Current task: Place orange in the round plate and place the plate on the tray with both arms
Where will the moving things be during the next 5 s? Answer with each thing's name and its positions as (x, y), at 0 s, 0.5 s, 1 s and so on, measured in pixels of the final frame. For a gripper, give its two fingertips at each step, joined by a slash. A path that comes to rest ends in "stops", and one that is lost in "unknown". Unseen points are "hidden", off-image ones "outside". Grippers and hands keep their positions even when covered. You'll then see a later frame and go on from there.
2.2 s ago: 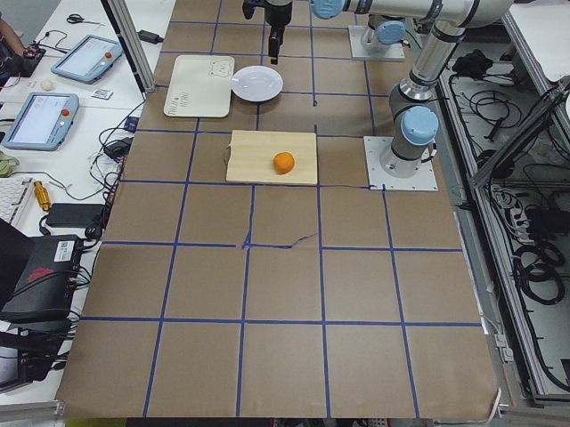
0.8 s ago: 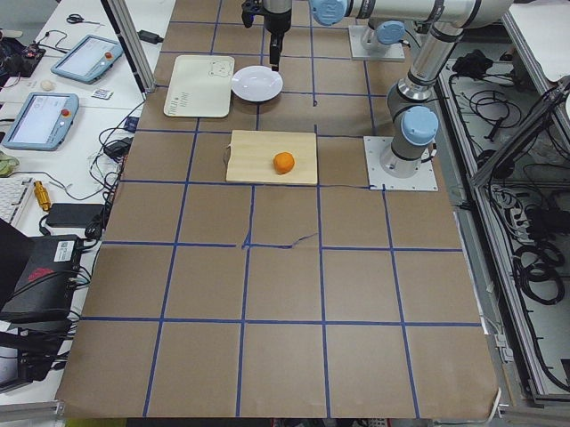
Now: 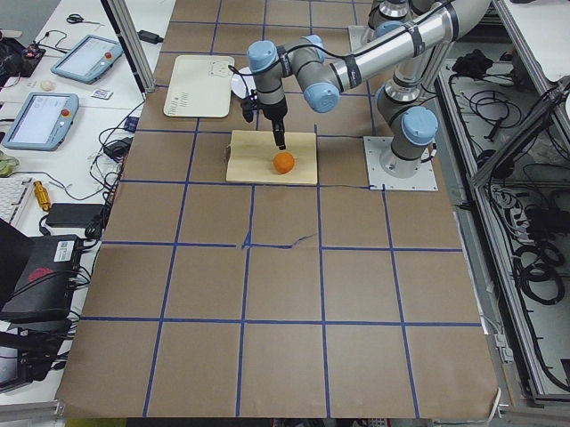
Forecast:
orange: (284, 163) (284, 163) (278, 151) (271, 138) (265, 119) (262, 92) (261, 78) stops
robot's left gripper: (283, 147)/(282, 128) (285, 164)/(284, 146) (284, 170)/(284, 153) (278, 162)/(277, 148) (269, 120)/(264, 106) (269, 87)/(261, 74) (267, 84)/(260, 71) (268, 86)/(260, 71) (263, 80)/(255, 62) (274, 78)/(268, 59) (284, 70)/(283, 52)
robot's right gripper: outside outside outside outside outside outside outside outside outside (256, 33)/(260, 30) (258, 60)/(261, 61)

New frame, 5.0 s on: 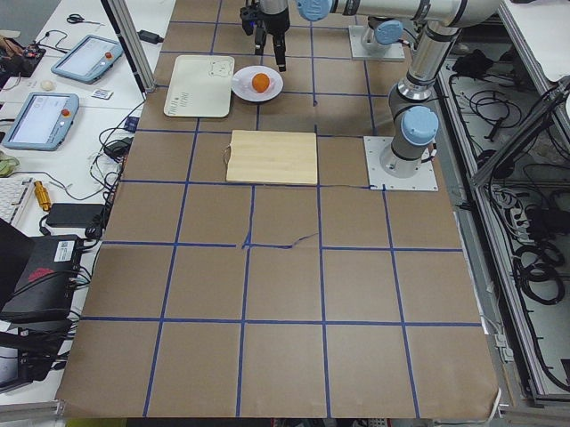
robot's left gripper: (284, 71)/(283, 52) (272, 61)/(272, 43) (270, 60)/(270, 43) stops
robot's right gripper: (258, 59)/(261, 60) (255, 66)/(258, 67) (250, 63)/(254, 63) (258, 69)/(262, 68) (259, 71)/(264, 72) (259, 73)/(264, 74) (259, 74)/(264, 75) (260, 77)/(262, 77) (260, 77)/(263, 78) (260, 77)/(261, 77) (257, 73)/(257, 74)

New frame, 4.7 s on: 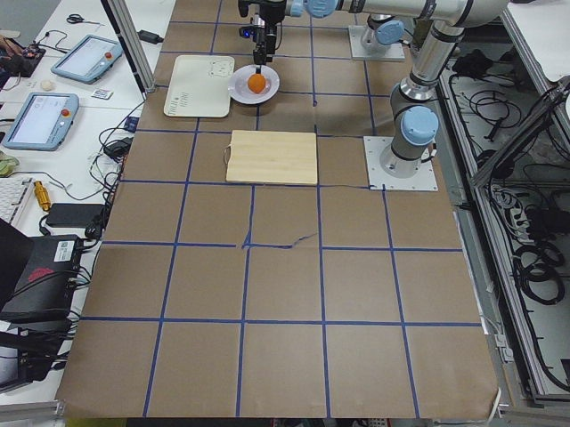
orange: (256, 83) (255, 84) (253, 86) (250, 86) (246, 85) (242, 81) (227, 76) (199, 70) (196, 74) (199, 80) (200, 84)
white round plate: (254, 85) (252, 83) (251, 82) (249, 80) (247, 76) (245, 72) (231, 67) (203, 62) (198, 66) (199, 72) (199, 77)
robot's left gripper: (269, 62)/(268, 44) (267, 63)/(267, 45) (265, 64)/(265, 46) (264, 65)/(264, 47) (263, 71)/(262, 52) (265, 73)/(264, 55) stops
robot's right gripper: (259, 76)/(259, 76) (256, 72)/(257, 72) (256, 71)/(256, 71) (254, 67)/(254, 67) (252, 62)/(252, 62) (250, 58)/(251, 59) (241, 51)/(242, 52) (210, 48)/(210, 49) (203, 56)/(203, 57) (206, 61)/(206, 62) (207, 62)/(208, 64)

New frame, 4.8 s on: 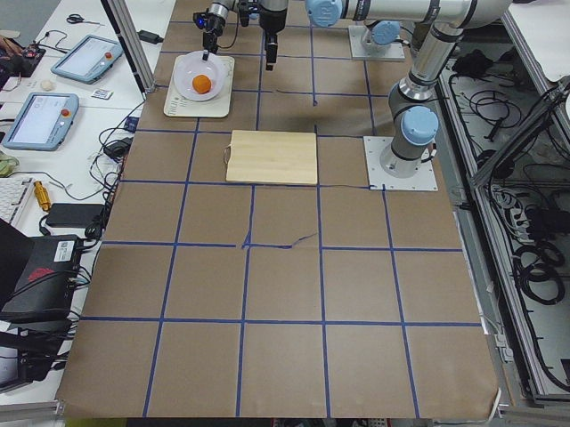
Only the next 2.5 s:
robot's right gripper: (207, 61)/(207, 62) (206, 59)/(209, 62) (206, 42)/(214, 43) (226, 19)/(231, 12) outside outside

